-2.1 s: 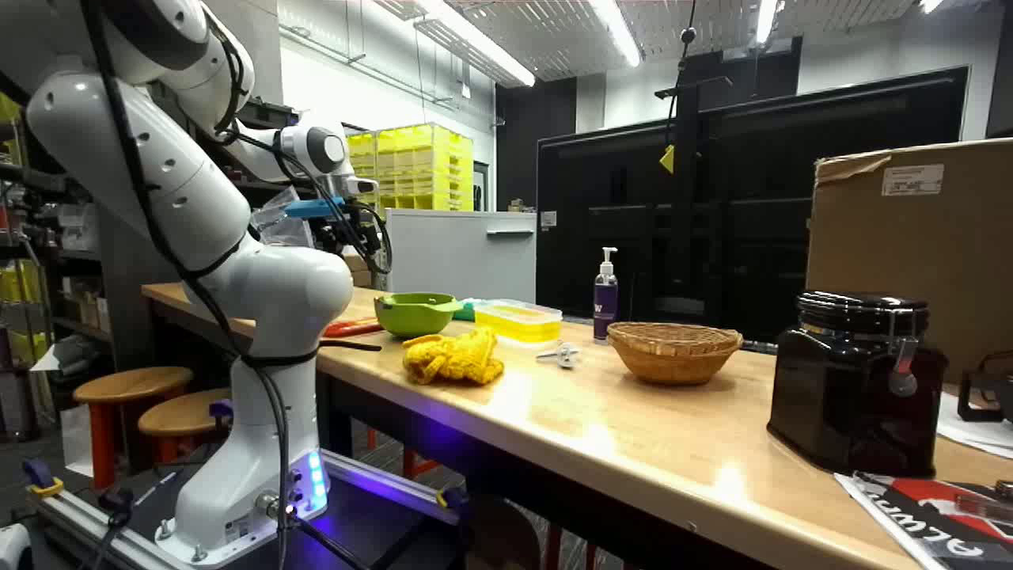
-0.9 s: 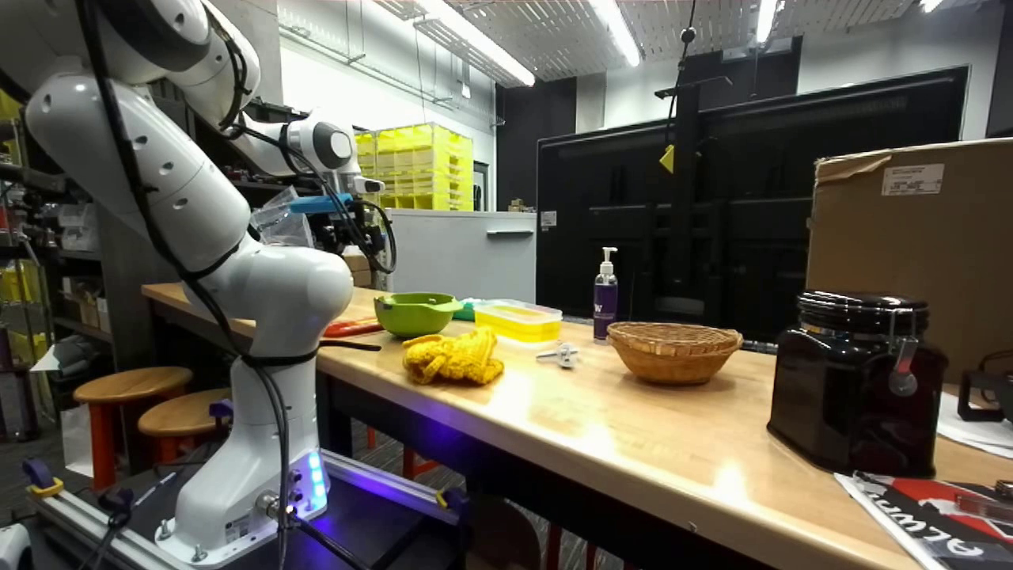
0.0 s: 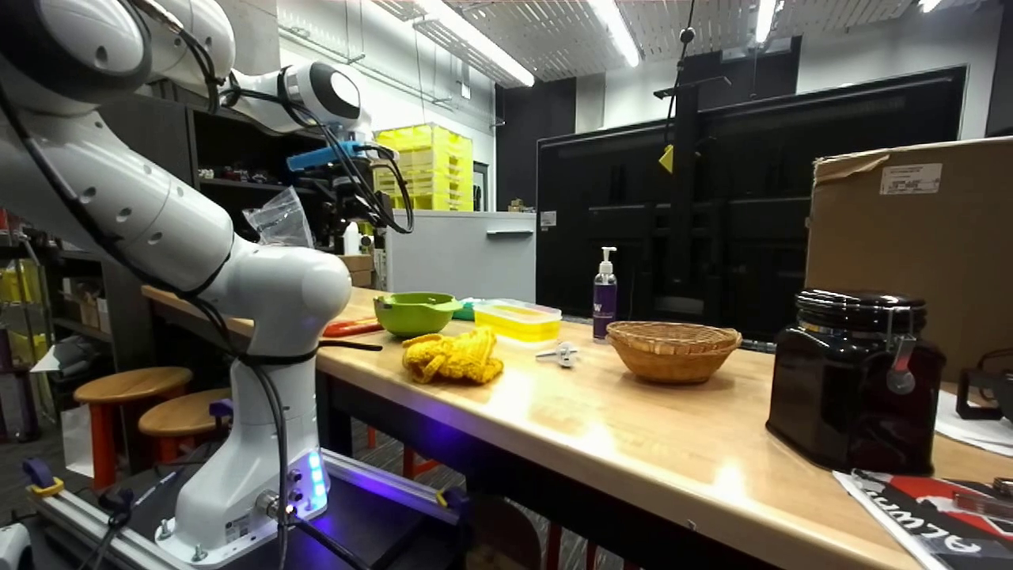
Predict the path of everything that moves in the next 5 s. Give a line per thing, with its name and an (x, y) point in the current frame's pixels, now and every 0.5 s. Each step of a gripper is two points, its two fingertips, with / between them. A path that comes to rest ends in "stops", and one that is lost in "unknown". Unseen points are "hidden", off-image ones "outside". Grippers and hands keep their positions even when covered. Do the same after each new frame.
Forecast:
gripper: (378, 249)/(342, 254) (378, 251)/(342, 257) (419, 250)/(375, 256) (460, 253)/(409, 259) (458, 252)/(408, 259) (455, 260)/(404, 263) (458, 270)/(407, 271) (461, 300)/(412, 298) (463, 313)/(415, 311) (461, 315)/(413, 312) (458, 322)/(410, 318)

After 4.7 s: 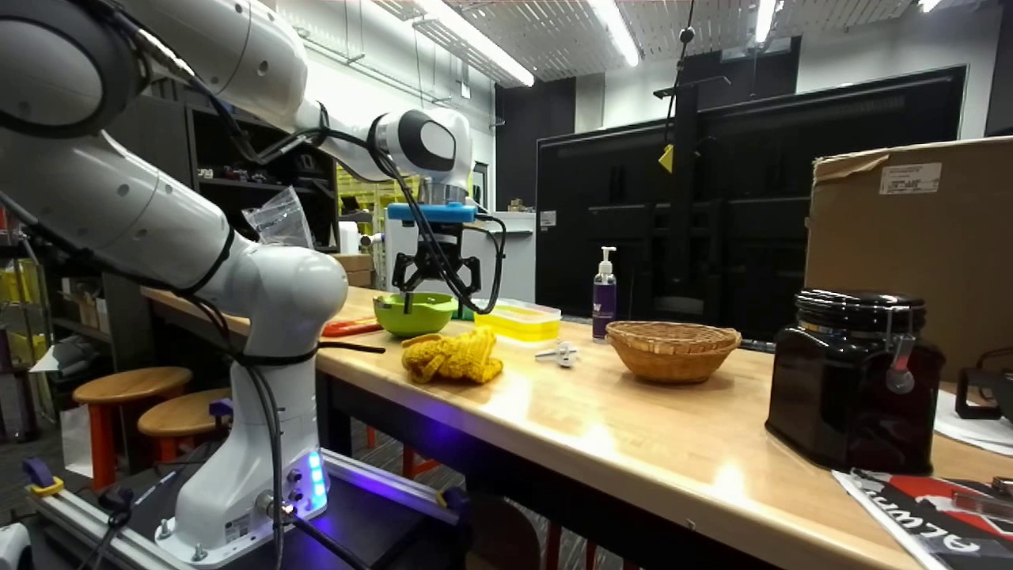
yellow knitted cloth: (453, 358) (453, 358) (453, 358) (453, 358) (453, 359) (453, 359) (453, 358) (445, 344) (440, 322) (448, 301) (472, 291)
gripper: (459, 318)/(411, 314) (460, 327)/(411, 322) (460, 338)/(411, 331) (462, 346)/(413, 338) (457, 354)/(414, 345) (442, 356)/(427, 353) (435, 352)/(434, 352) (431, 318)/(430, 318) (437, 278)/(436, 278) (445, 247)/(444, 247) (470, 227)/(470, 227)

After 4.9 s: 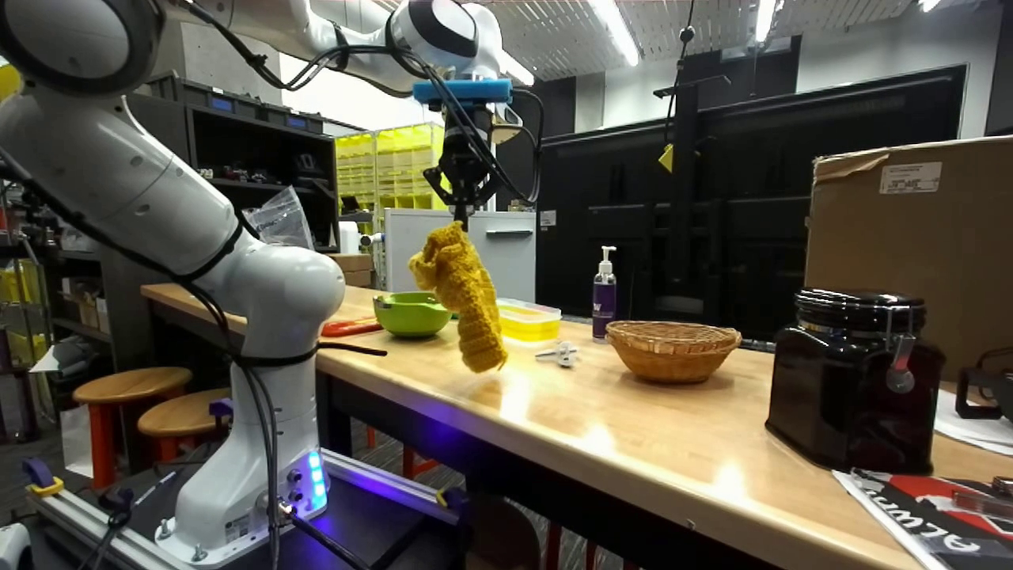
yellow knitted cloth: (464, 290) (493, 294) (487, 321) (479, 350) (470, 359) stops
gripper: (462, 231)/(461, 231) (488, 229)/(488, 229) (486, 273)/(486, 273) (460, 309)/(459, 309) (442, 323)/(442, 323) (434, 332)/(430, 330) (441, 322)/(413, 316) (438, 308)/(398, 304) stops

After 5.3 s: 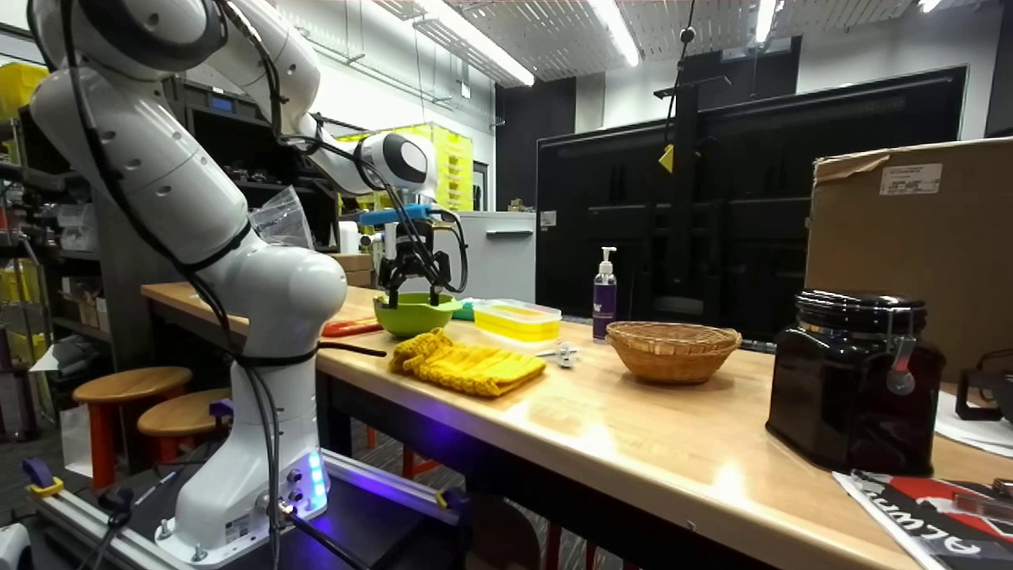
gripper: (433, 306)/(395, 308) (435, 312)/(403, 320) (442, 321)/(411, 331) (439, 335)/(410, 344) (439, 335)/(411, 344) (440, 335)/(411, 344) (433, 343)/(418, 347) (427, 345)/(426, 345) stops

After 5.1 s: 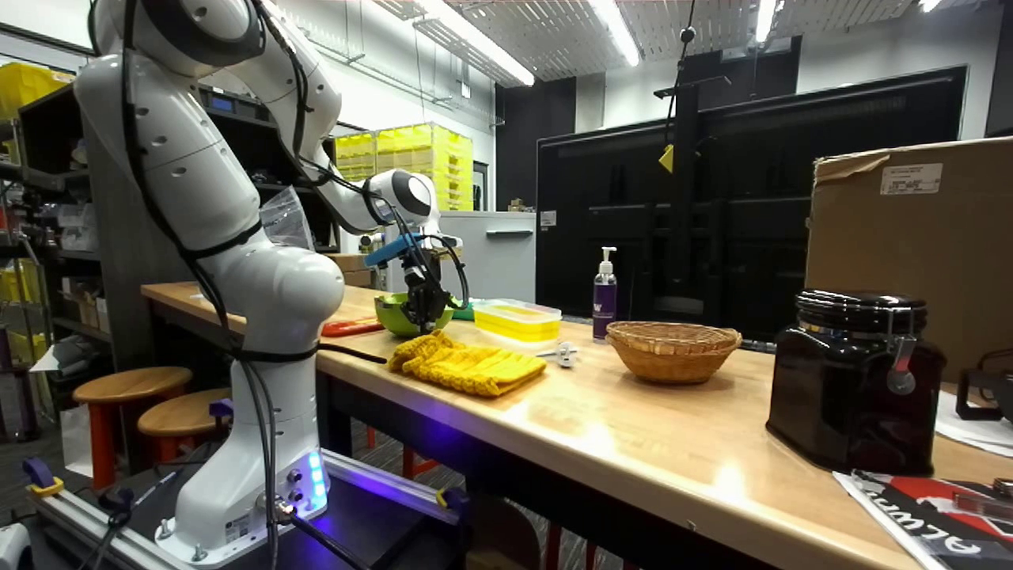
gripper: (428, 342)/(427, 342) (428, 345)/(428, 345) (423, 342)/(423, 342) (422, 331)/(422, 331) (424, 330)/(419, 330) (432, 327)/(412, 328) (441, 319)/(412, 317) (440, 309)/(410, 303) stops

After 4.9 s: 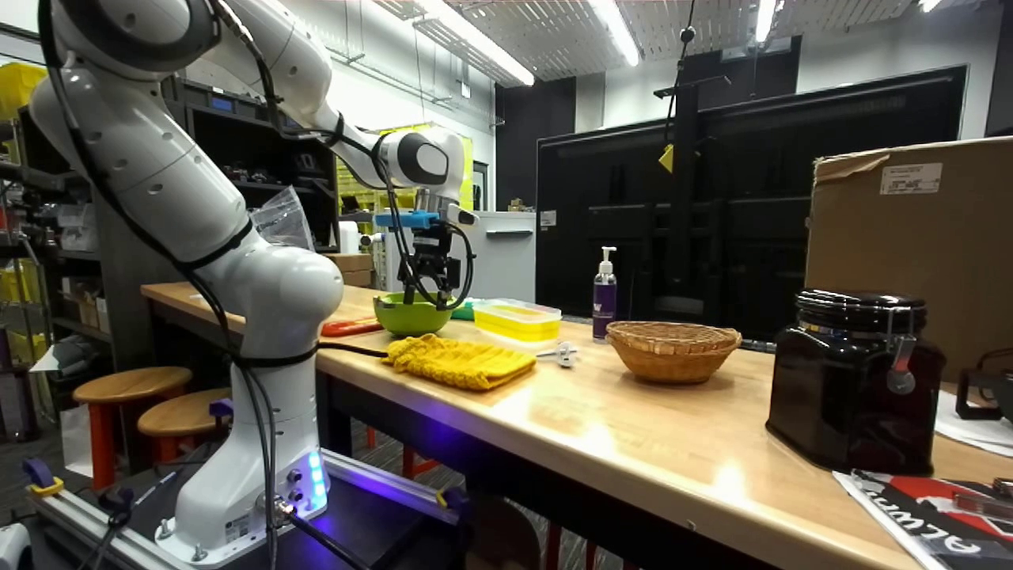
gripper: (439, 310)/(410, 305) (439, 310)/(410, 305) (454, 313)/(420, 309) (536, 313)/(484, 310) (544, 315)/(492, 312) (554, 336)/(499, 330) (540, 354)/(487, 339) (535, 356)/(481, 339) (528, 366)/(476, 348) (523, 377)/(472, 357) (508, 384)/(475, 370)

